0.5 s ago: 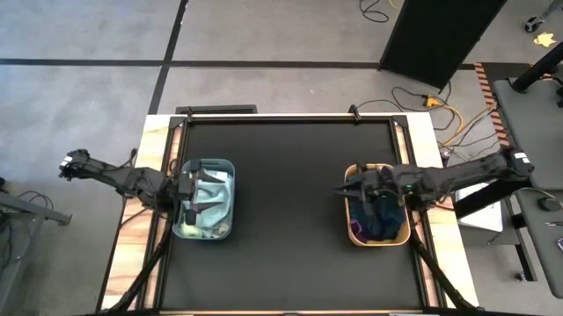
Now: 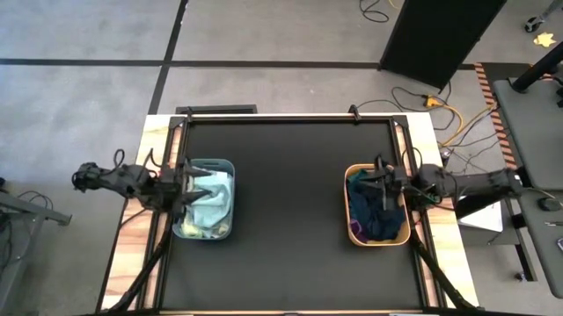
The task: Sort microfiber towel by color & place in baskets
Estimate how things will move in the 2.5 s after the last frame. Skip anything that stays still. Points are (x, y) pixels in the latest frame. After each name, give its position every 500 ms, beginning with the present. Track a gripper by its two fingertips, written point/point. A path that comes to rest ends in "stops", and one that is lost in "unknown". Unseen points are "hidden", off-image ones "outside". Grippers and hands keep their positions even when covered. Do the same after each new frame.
left gripper: (212, 175)/(212, 192) (218, 190)/(217, 195) (221, 190)/(220, 194) stops
right gripper: (359, 183)/(359, 179) (362, 188)/(362, 185) (356, 192)/(356, 190) (351, 197)/(351, 194) stops

